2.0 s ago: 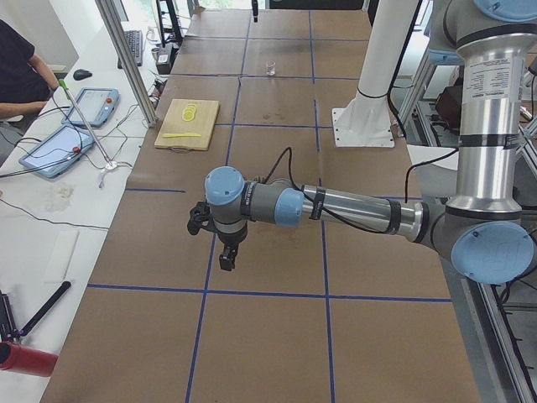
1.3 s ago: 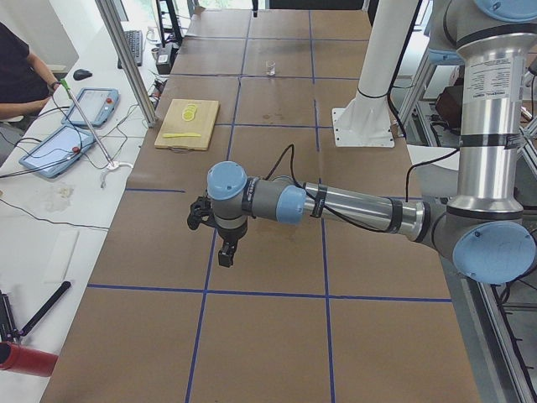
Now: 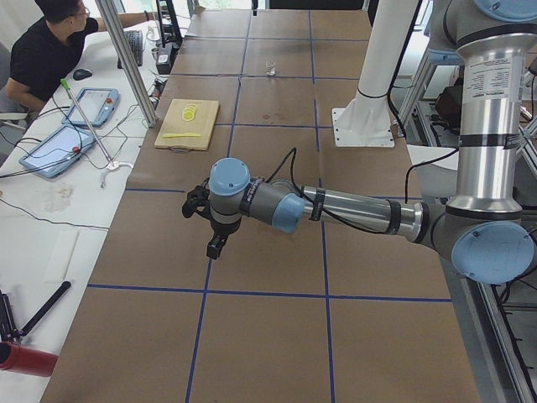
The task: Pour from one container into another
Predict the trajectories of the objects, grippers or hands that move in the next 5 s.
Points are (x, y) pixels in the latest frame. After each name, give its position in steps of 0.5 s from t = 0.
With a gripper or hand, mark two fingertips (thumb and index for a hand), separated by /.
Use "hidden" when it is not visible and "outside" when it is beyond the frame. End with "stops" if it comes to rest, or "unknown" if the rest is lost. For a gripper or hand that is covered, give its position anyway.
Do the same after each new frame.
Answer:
hand on the left: outside outside outside (43, 60)/(49, 63) (49, 77)/(54, 78) (52, 89)/(56, 89) (50, 93)/(55, 94) outside outside outside outside
robot's left gripper: (217, 255)/(231, 230) (214, 250)/(229, 226) (212, 223)/(224, 199) (214, 191)/(224, 169) (232, 173)/(238, 153) (248, 168)/(250, 148) (260, 175)/(260, 156) (267, 188)/(266, 169) (267, 193)/(267, 175) (266, 193)/(266, 176) (266, 199)/(266, 182)

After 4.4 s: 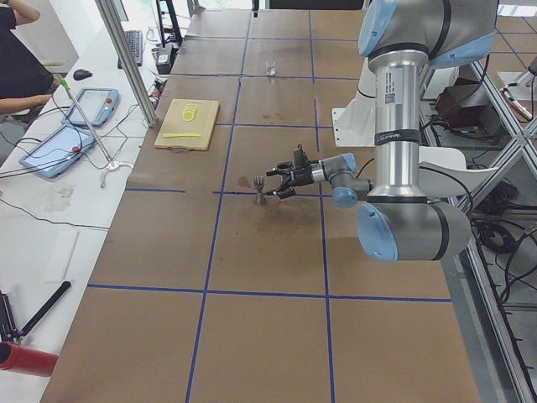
steel jigger: (259, 190) (259, 190) (259, 190) (259, 190) (259, 190) (259, 189) (258, 187) (257, 185) (256, 180) (255, 175) (253, 161)
hand on the left: outside outside outside (50, 79)/(59, 82) (50, 80)/(59, 82) (59, 76)/(67, 77) (72, 70)/(79, 71) (82, 65)/(90, 65) (81, 64)/(89, 64) (81, 63)/(87, 64) outside
robot's left gripper: (266, 193)/(266, 175) (266, 198)/(266, 181) (266, 201)/(266, 184) (262, 203)/(262, 187) (257, 204)/(257, 188) (256, 201)/(255, 188) (254, 196)/(254, 188) (254, 192)/(254, 188) (252, 184)/(252, 180) (251, 179)/(251, 175) (246, 164)/(247, 161)

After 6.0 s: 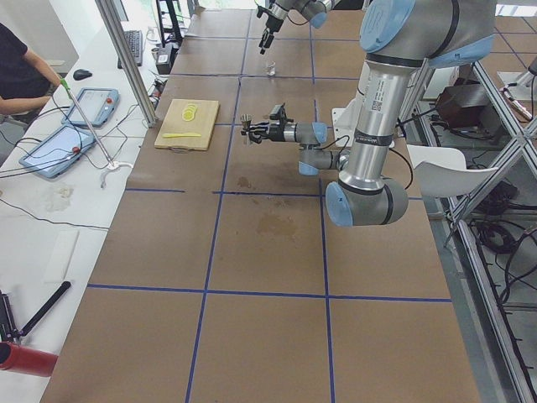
steel jigger: (247, 129) (245, 128) (244, 126) (244, 126) (243, 125) (243, 125) (243, 125) (243, 125) (244, 123) (245, 121) (247, 114)
robot's left gripper: (242, 134)/(243, 131) (240, 131)/(242, 129) (240, 130)/(241, 128) (240, 129)/(241, 127) (239, 129)/(241, 127) (239, 129)/(241, 127) (239, 129)/(241, 127) (239, 129)/(241, 127) (239, 129)/(241, 127) (240, 126)/(242, 124) (244, 117)/(246, 115)
robot's right gripper: (257, 53)/(256, 48) (271, 61)/(272, 53) (274, 60)/(276, 52) (273, 67)/(275, 58) (273, 74)/(275, 64) (271, 74)/(273, 65) (266, 76)/(269, 67) (265, 75)/(267, 67) (264, 73)/(265, 68) (262, 73)/(262, 67) (256, 76)/(256, 71)

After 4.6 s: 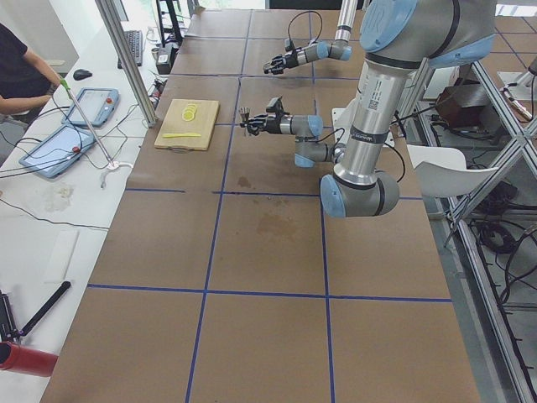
steel jigger: (245, 121) (247, 113) (249, 108) (251, 104) (253, 104) stops
small clear glass cup: (267, 67) (263, 69) (263, 70) (262, 71) (257, 70) stops
robot's left gripper: (241, 125)/(243, 123) (244, 116)/(246, 114) (246, 110)/(248, 108) (247, 109)/(250, 106) (249, 109)/(251, 107) (252, 109)/(254, 107) stops
robot's right gripper: (261, 73)/(261, 68) (256, 76)/(256, 71) (257, 77)/(256, 71) (256, 76)/(254, 70) (252, 74)/(250, 66) (245, 73)/(243, 65) (247, 76)/(245, 67) stops

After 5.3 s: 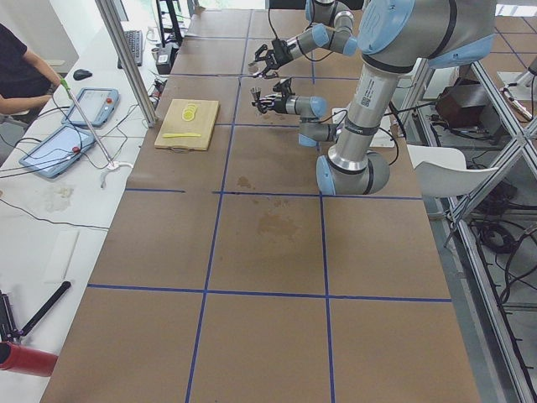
steel jigger: (256, 101) (256, 101) (256, 101) (256, 101) (256, 101) (256, 101) (256, 101) (256, 101) (256, 101) (257, 101) (258, 112)
small clear glass cup: (253, 69) (253, 68) (253, 67) (252, 65) (252, 62) (251, 59) stops
robot's right gripper: (249, 76)/(245, 65) (248, 75)/(244, 64) (248, 74)/(243, 63) (248, 70)/(243, 59) (247, 67)/(242, 56) stops

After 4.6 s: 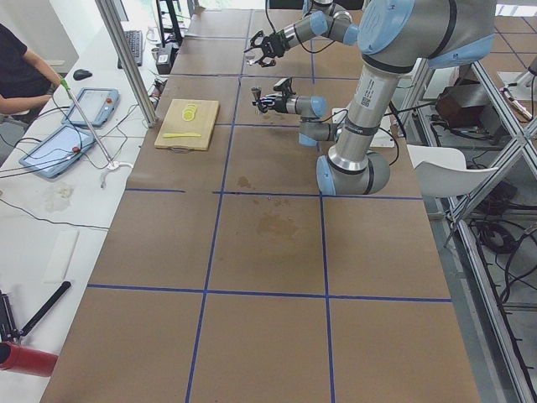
steel jigger: (257, 101) (258, 114) (259, 127) (260, 141) (260, 159) (259, 178) (261, 191) (266, 192) (270, 193) (273, 191) (275, 187)
robot's left gripper: (253, 104)/(256, 102) (253, 106)/(255, 104) (253, 121)/(255, 118) (256, 145)/(258, 142) (257, 166)/(260, 162) (253, 189)/(255, 185) (255, 196)/(257, 192) (261, 196)/(263, 192) (268, 196)/(269, 192) (270, 192)/(271, 189) (271, 191)/(272, 187)

